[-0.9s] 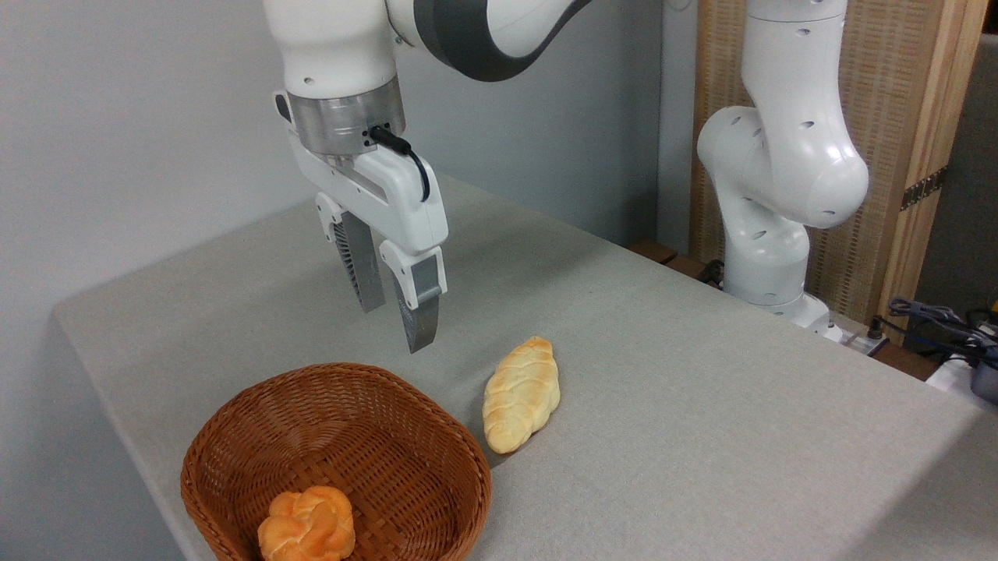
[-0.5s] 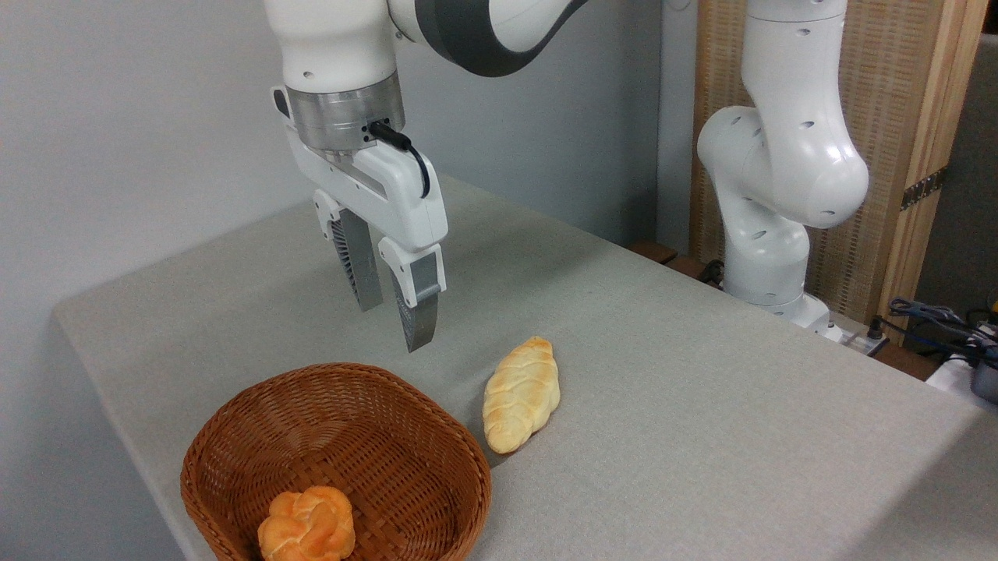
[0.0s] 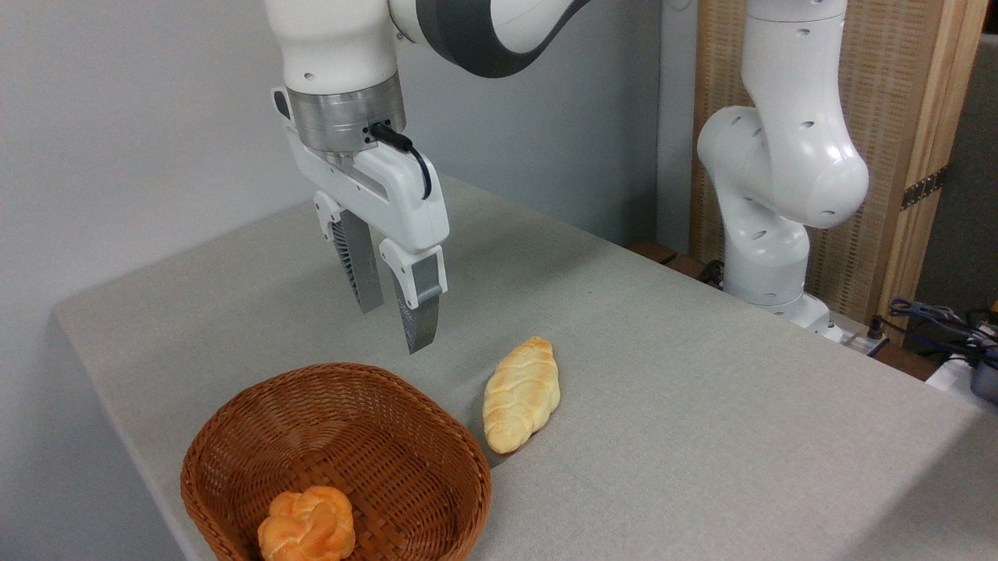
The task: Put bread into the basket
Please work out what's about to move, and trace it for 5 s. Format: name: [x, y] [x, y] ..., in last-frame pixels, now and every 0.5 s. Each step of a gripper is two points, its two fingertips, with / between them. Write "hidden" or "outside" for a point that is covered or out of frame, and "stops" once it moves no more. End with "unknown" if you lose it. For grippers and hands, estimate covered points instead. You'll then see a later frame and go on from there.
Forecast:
long braided bread: [521, 394] [521, 394] [521, 394] [521, 394] [521, 394] [520, 395] [519, 388] [519, 369] [477, 367] [407, 376] [337, 385]
robot gripper: [370, 310]/[418, 351] [370, 310]/[418, 351] [413, 322]/[465, 362] [483, 369]/[546, 404] [488, 387]/[546, 418] [487, 390]/[542, 422] [489, 385]/[536, 413] [494, 368]/[527, 387] [454, 364]/[484, 383] [385, 367]/[418, 393] [315, 370]/[352, 403]

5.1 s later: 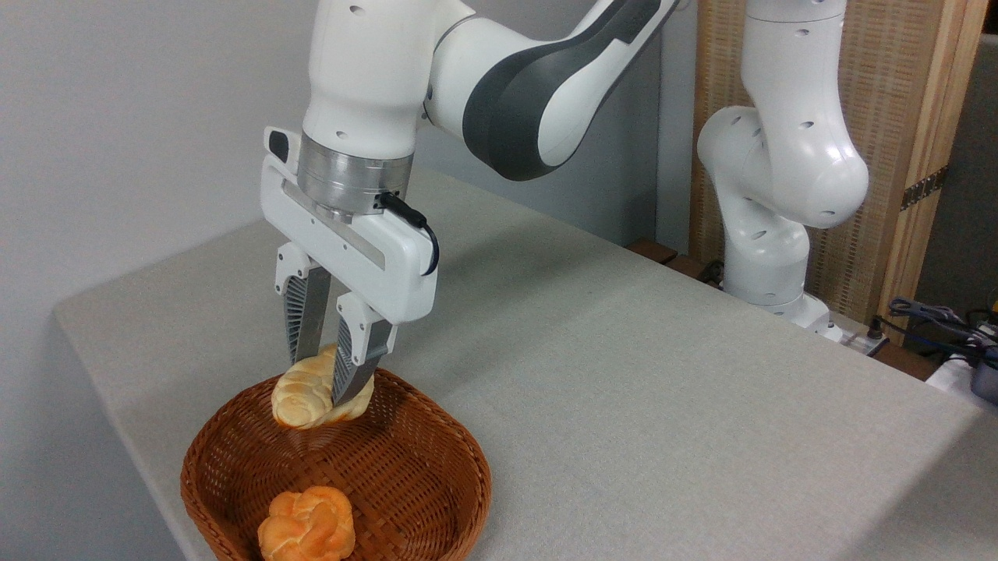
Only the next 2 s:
long braided bread: [323, 386] [329, 410] [356, 449] [382, 457] [382, 457]
robot gripper: [301, 371]/[338, 405] [297, 368]/[341, 409] [291, 366]/[347, 416] [326, 352]/[385, 400] [377, 327]/[435, 371]

